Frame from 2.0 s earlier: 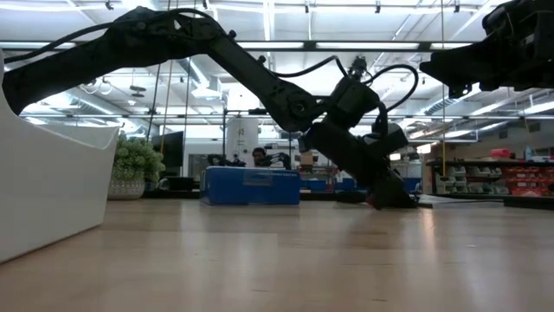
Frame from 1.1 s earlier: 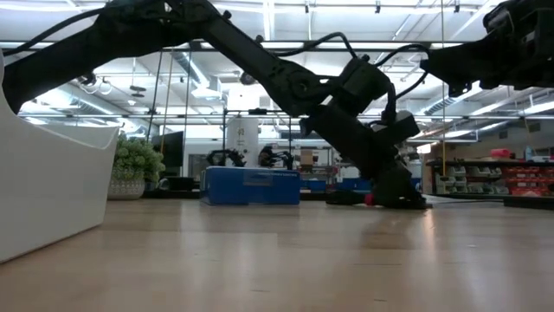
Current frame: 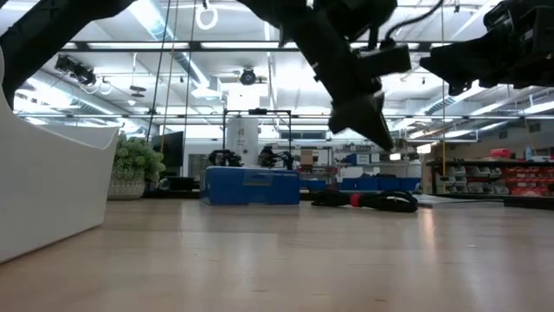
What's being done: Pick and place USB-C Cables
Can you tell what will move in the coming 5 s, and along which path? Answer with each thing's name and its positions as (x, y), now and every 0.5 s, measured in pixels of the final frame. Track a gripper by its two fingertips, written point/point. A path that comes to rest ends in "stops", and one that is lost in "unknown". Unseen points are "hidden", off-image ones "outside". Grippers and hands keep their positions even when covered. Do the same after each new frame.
black coiled cable with red strap: (366, 200) (366, 200) (366, 200) (366, 200) (366, 200) (366, 200) (366, 200) (348, 163) (329, 126) (290, 77) (162, 3)
robot's left gripper: (392, 149)/(392, 149) (368, 79)/(368, 79) (351, 96)/(350, 96) (350, 148)/(351, 152) (366, 163)/(371, 167) (383, 172)/(385, 177) (386, 200)/(388, 206) (383, 206)/(384, 207) (388, 163)/(388, 163) (329, 72)/(327, 71) outside

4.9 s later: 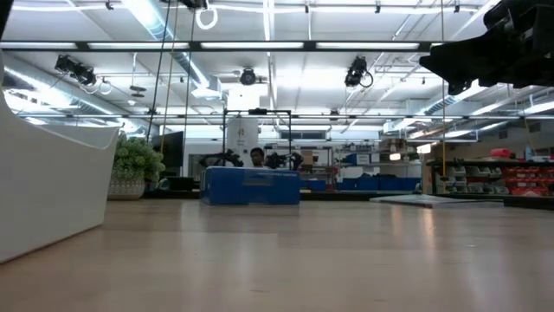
black coiled cable with red strap: (192, 2) (42, 10) (4, 23) hidden hidden hidden hidden hidden hidden hidden hidden
white plastic bin: (52, 176) (52, 176) (52, 176) (51, 178) (51, 180) (52, 177) (59, 156) stops
white coiled cable: hidden hidden (12, 78) (13, 78) (15, 78) (29, 81) (85, 92) hidden hidden (94, 107) (94, 107)
robot's left gripper: outside outside outside outside outside outside outside (36, 130)/outside (28, 159)/outside (84, 87)/(36, 77) (130, 69)/(103, 60)

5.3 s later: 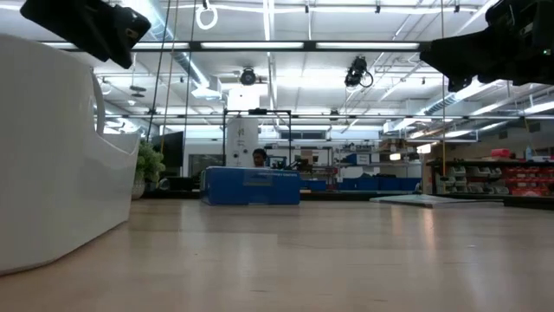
robot's left gripper: (131, 64)/(110, 56) (134, 30)/(118, 18) (129, 33)/(110, 17) (116, 24)/(96, 6) (115, 7)/outside (110, 16)/outside (112, 49)/(92, 32) (113, 49)/(93, 38) (114, 43)/(94, 34) stops

